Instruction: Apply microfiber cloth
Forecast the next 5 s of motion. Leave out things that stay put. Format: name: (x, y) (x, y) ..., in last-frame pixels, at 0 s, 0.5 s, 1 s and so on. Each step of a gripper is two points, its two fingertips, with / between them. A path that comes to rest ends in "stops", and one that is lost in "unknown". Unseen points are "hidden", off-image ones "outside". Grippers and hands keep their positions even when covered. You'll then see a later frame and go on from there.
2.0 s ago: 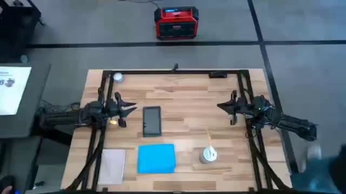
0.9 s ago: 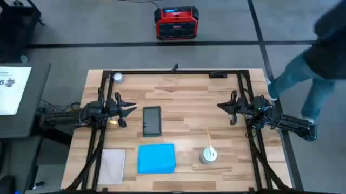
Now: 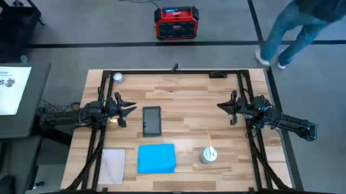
black smartphone with blue edge: (152, 121) (152, 121) (152, 121) (152, 121) (152, 121) (152, 121) (152, 121) (152, 121) (154, 119) (158, 114) (172, 112)
right gripper: (217, 105)/(217, 106) (218, 102)/(218, 103) (205, 105)/(205, 106) (181, 108)/(183, 108) (158, 111)/(162, 111) (153, 116)/(161, 116) (154, 120)/(163, 120) (157, 119)/(162, 120) (159, 117)/(162, 118) (162, 113)/(165, 113) (175, 112)/(178, 113)

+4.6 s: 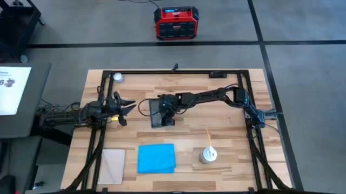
black smartphone with blue edge: (159, 113) (175, 112) (186, 112) (186, 112) (186, 112) (186, 112) (186, 112) (186, 112) (186, 112) (184, 112) (181, 112)
left gripper: (136, 101)/(136, 105) (138, 104)/(139, 107) (141, 104)/(142, 107) (143, 103)/(145, 106) (151, 103)/(153, 106) (164, 100)/(165, 104) (170, 103)/(172, 106) stops
right gripper: (163, 112)/(166, 112) (178, 112)/(181, 113) (189, 113)/(192, 114) (192, 113)/(195, 115) (193, 112)/(196, 116) (195, 112)/(197, 115) (195, 110)/(196, 115) (192, 110)/(194, 115) (191, 112)/(192, 115) (189, 112)/(189, 115) (185, 113)/(185, 115)

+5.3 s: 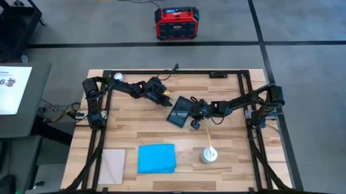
black smartphone with blue edge: (181, 112) (181, 112) (179, 111) (176, 109) (175, 108) (177, 108) (178, 108) (179, 108) (178, 107) (182, 103) (183, 99)
left gripper: (171, 103)/(173, 106) (172, 106)/(173, 109) (173, 106)/(173, 110) (173, 107)/(174, 110) (174, 107)/(175, 110) (175, 107)/(176, 110) (176, 107)/(176, 109) (176, 106)/(177, 109) (176, 106)/(177, 109) (179, 102)/(180, 105) (182, 99)/(182, 101)
right gripper: (185, 113)/(185, 115) (185, 113)/(185, 115) (183, 112)/(183, 114) (180, 110)/(180, 112) (179, 109)/(179, 112) (180, 109)/(181, 112) (182, 109)/(183, 112) (182, 108)/(183, 111) (182, 106)/(183, 109) (183, 99)/(184, 103) (190, 102)/(191, 106)

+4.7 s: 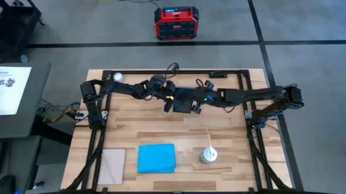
black smartphone with blue edge: (184, 100) (183, 98) (182, 96) (182, 95) (184, 99) (188, 106) (189, 108) (190, 111) (190, 113) stops
left gripper: (182, 100)/(182, 102) (183, 98)/(183, 100) (184, 96)/(184, 98) (185, 95)/(185, 97) (188, 99)/(188, 101) (192, 106)/(192, 108) (192, 108)/(192, 110) (193, 111)/(193, 113) (193, 113)/(193, 115) stops
right gripper: (184, 95)/(185, 100) (194, 106)/(195, 110) (205, 118)/(205, 120) (213, 129)/(213, 131) (215, 138)/(215, 141) (212, 136)/(214, 140) (210, 135)/(212, 139) (209, 135)/(212, 139) (208, 136)/(211, 139) stops

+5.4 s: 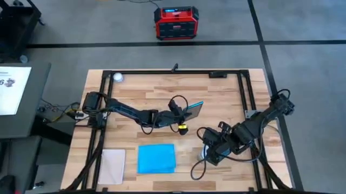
black smartphone with blue edge: (190, 113) (189, 112) (188, 112) (187, 112) (186, 112) (185, 113) (184, 113) stops
left gripper: (192, 112)/(192, 114) (191, 112)/(192, 114) (190, 111)/(191, 113) (189, 111)/(189, 113) (188, 112)/(188, 114) (186, 112)/(187, 114) (186, 113)/(187, 115) stops

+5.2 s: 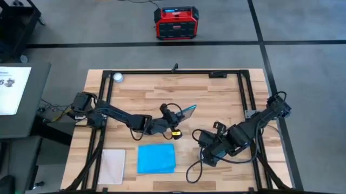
black smartphone with blue edge: (183, 116) (177, 107) (146, 104) (139, 104) (138, 101) (139, 102) stops
blue microfiber cloth: (157, 158) (157, 158) (157, 158) (157, 158) (157, 158) (157, 158) (157, 158) (157, 158) (154, 159) (147, 163) (143, 170)
left gripper: (184, 115)/(185, 117) (177, 107)/(178, 109) (150, 103)/(151, 105) (143, 103)/(143, 106) (142, 100)/(143, 102) (143, 101)/(143, 103) (143, 102)/(144, 105) stops
right gripper: (207, 136)/(209, 138) (205, 134)/(209, 135) (198, 133)/(203, 134) (176, 133)/(179, 134) (168, 147)/(171, 150) (163, 150)/(167, 155) (159, 152)/(162, 160) (156, 155)/(158, 161) (153, 157)/(154, 160) (148, 159)/(149, 161) (145, 162)/(146, 164)

